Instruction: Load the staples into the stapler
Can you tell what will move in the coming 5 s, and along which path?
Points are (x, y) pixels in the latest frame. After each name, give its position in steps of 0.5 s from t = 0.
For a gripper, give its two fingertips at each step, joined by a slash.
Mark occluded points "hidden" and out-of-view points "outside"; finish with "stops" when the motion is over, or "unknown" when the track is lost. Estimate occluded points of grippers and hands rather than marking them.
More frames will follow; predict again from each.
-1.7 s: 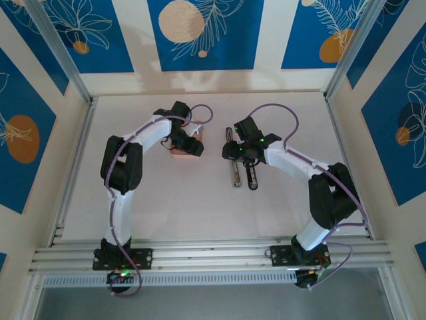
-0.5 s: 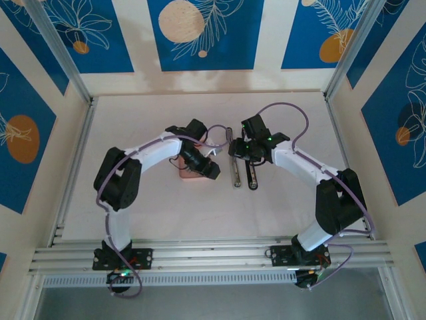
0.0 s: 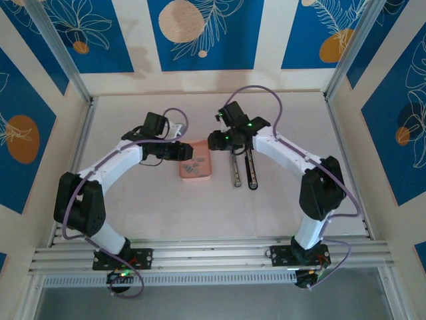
short staple strip: (200, 160) hidden hidden hidden hidden hidden hidden hidden hidden (205, 215) (172, 203)
robot's left gripper: (185, 155)/(193, 155) (176, 166)/(184, 164) (177, 168)/(185, 166) (177, 171)/(184, 169) (174, 175)/(181, 172) (171, 173)/(178, 170) (171, 171)/(178, 168) (170, 165)/(177, 162) (179, 157)/(187, 157) (191, 155)/(198, 158) (192, 158)/(199, 160)
robot's right gripper: (212, 145)/(222, 144) (198, 159)/(202, 151) (202, 161)/(202, 152) (199, 160)/(198, 151) (200, 162)/(198, 153) (200, 161)/(200, 157) (200, 160)/(200, 158) (198, 154)/(198, 153) (212, 157)/(213, 155) (236, 188)/(238, 187) (236, 201)/(239, 200)

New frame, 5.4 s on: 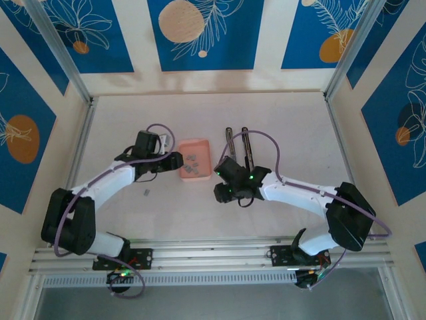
short staple strip: (146, 193) (146, 193) (146, 193) (146, 193) (146, 193) (147, 193) (148, 193) hidden hidden (180, 153) (190, 142)
robot's left gripper: (172, 163)/(182, 161) (146, 186)/(159, 184) (143, 189)/(152, 188) (143, 189)/(151, 189) (144, 190)/(151, 190) (146, 192)/(151, 192) (147, 192)/(150, 191) (151, 185)/(154, 184) (165, 169)/(167, 169) (178, 148)/(179, 148) (189, 137)/(190, 138)
robot's right gripper: (219, 194)/(226, 192) (210, 191)/(217, 188) (209, 191)/(215, 188) (208, 191)/(214, 188) (207, 192)/(214, 188) (206, 191)/(213, 188) (207, 191)/(213, 188) (205, 184)/(211, 181) (207, 174)/(213, 171) (209, 164)/(213, 160) (203, 154)/(205, 149)

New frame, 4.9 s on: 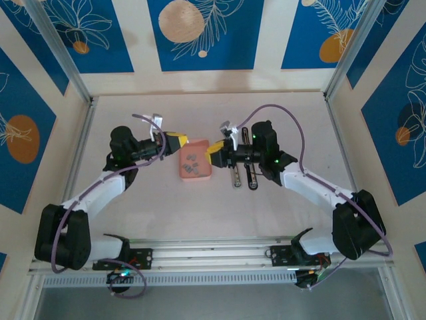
short staple strip: (188, 141) (195, 142) (196, 142) (198, 143) (201, 150) (213, 178) hidden hidden (239, 208) stops
robot's left gripper: (186, 137)/(187, 138) (194, 139)/(194, 140) (195, 140)/(195, 141) (196, 141)/(196, 142) (196, 139)/(197, 147) (180, 142)/(189, 148) (176, 151)/(187, 155) (176, 153)/(188, 157) stops
robot's right gripper: (205, 155)/(208, 150) (197, 151)/(198, 144) (196, 150)/(196, 145) (196, 148)/(196, 146) (201, 151)/(201, 150) (220, 192)/(221, 191) (239, 208)/(239, 208) (238, 211)/(242, 210) (234, 204)/(241, 203) stops

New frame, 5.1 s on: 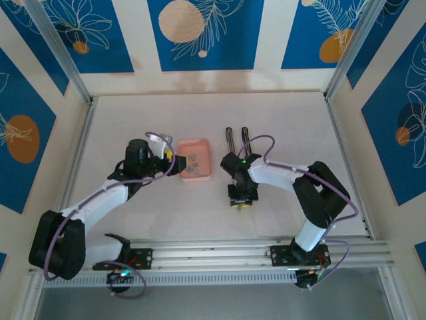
robot's right gripper: (236, 205)/(242, 204) (236, 205)/(241, 205) (238, 205)/(241, 205) (236, 188)/(238, 188) (239, 172)/(241, 172) (237, 171)/(239, 171) (236, 174)/(239, 173) (236, 176)/(239, 176) (236, 179)/(240, 178) (235, 180)/(241, 179) (232, 173)/(239, 172)

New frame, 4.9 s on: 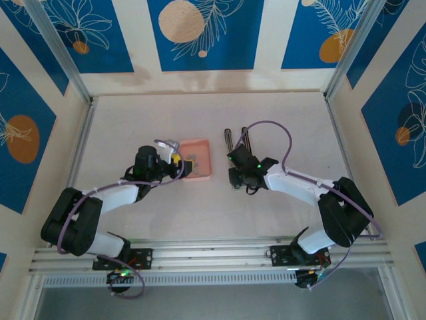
short staple strip: (193, 158) (193, 158) (193, 158) (193, 158) (193, 158) hidden hidden hidden hidden hidden (244, 214)
robot's left gripper: (182, 157)/(193, 162) (171, 162)/(183, 162) (168, 170)/(178, 167) (168, 172)/(177, 169) (168, 173)/(177, 169) (168, 173)/(177, 169) (168, 173)/(177, 170) (167, 168)/(177, 166) (179, 165)/(189, 166) (185, 163)/(195, 166) (188, 161)/(197, 165)
robot's right gripper: (234, 177)/(240, 176) (215, 154)/(223, 154) (192, 152)/(201, 152) (192, 155)/(200, 155) (192, 157)/(200, 157) (194, 157)/(200, 157) (196, 157)/(199, 157) (197, 155)/(200, 155) (222, 180)/(226, 180) (243, 209)/(247, 209) (240, 212)/(248, 212)

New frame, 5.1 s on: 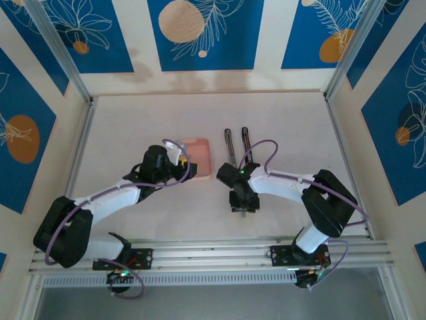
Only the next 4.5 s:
robot's right gripper: (239, 210)/(247, 210) (240, 210)/(248, 211) (241, 212)/(247, 213) (242, 211)/(248, 212) (242, 211)/(247, 212) (244, 208)/(247, 208) (255, 180)/(258, 180) (253, 173)/(257, 173) stops

